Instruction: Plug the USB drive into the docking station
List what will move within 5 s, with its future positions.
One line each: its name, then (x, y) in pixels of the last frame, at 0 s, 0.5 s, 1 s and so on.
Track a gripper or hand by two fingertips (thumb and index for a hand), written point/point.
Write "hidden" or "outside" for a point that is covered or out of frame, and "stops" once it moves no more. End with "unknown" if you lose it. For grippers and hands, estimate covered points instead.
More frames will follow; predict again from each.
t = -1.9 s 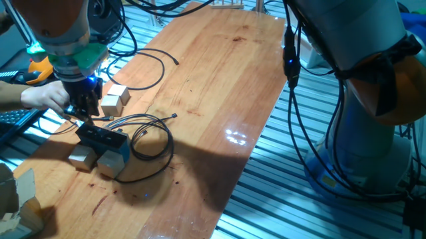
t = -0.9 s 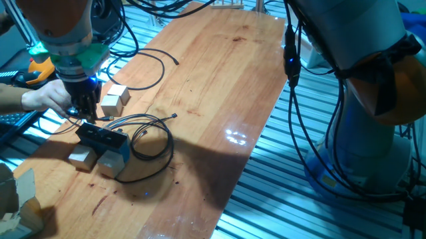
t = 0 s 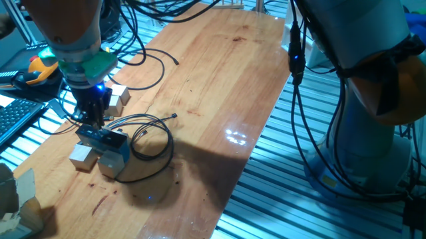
gripper: (97, 124)/(98, 122) (98, 126)/(100, 124) (101, 130)/(103, 128) (102, 132)/(104, 130) stops

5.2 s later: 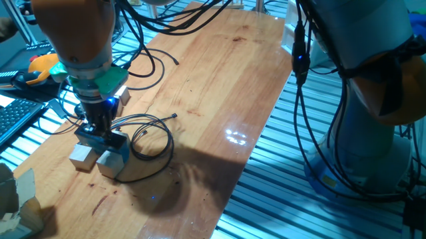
human hand: outside (31, 104)/(37, 105) (70, 119)/(78, 118) (80, 123)/(85, 120) (84, 124)/(88, 121) (85, 125)/(88, 121) (85, 125)/(89, 121) (85, 125)/(89, 122) (85, 126)/(91, 123) (87, 122)/(91, 135) (87, 122)/(91, 135)

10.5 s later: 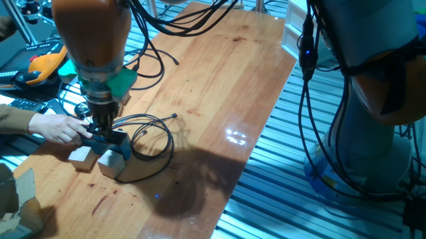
gripper: (105, 132)/(107, 130) (106, 133)/(107, 130) (105, 132)/(107, 130) (105, 131)/(107, 129) (104, 130)/(106, 128) (94, 128)/(96, 126) (84, 118)/(85, 117) (82, 115)/(83, 114) (82, 114)/(83, 112) (83, 110)/(84, 108) (83, 107)/(84, 105)

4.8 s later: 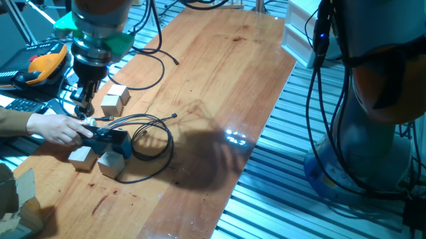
white round charger with USB cable: (88, 119) (89, 118) (89, 118) (89, 118) (89, 118) (89, 118) (88, 119) (87, 120) (86, 121) (80, 120) (70, 124)
human hand: (89, 122)/(92, 135) (89, 123)/(92, 135) (89, 123)/(92, 135) (89, 123)/(92, 135) (88, 122)/(92, 135) (87, 120)/(92, 131) (83, 113)/(93, 119) (80, 107)/(93, 108) (78, 105)/(93, 106) (76, 104)/(76, 102) (51, 100)/(55, 96)

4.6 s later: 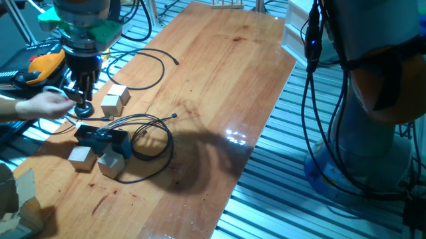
white round charger with USB cable: (77, 120) (69, 125) (31, 123) (20, 143) (31, 151) (27, 138) (32, 130) (58, 130) (63, 129) (56, 136) (40, 149)
human hand: (75, 103)/(68, 99) (45, 99)/(51, 95) (35, 86)/(37, 80) (36, 100)/(40, 97) (33, 107)/(38, 106) (42, 99)/(48, 101) (53, 90)/(60, 89) (61, 83)/(68, 77) (61, 82)/(68, 75) (57, 92)/(64, 86) (50, 110)/(57, 105)
gripper: (81, 104)/(87, 98) (83, 103)/(85, 101) (83, 102)/(85, 100) (83, 102)/(85, 100) (83, 102)/(85, 100) (83, 104)/(85, 102) (82, 101)/(87, 94) (80, 101)/(90, 89) stops

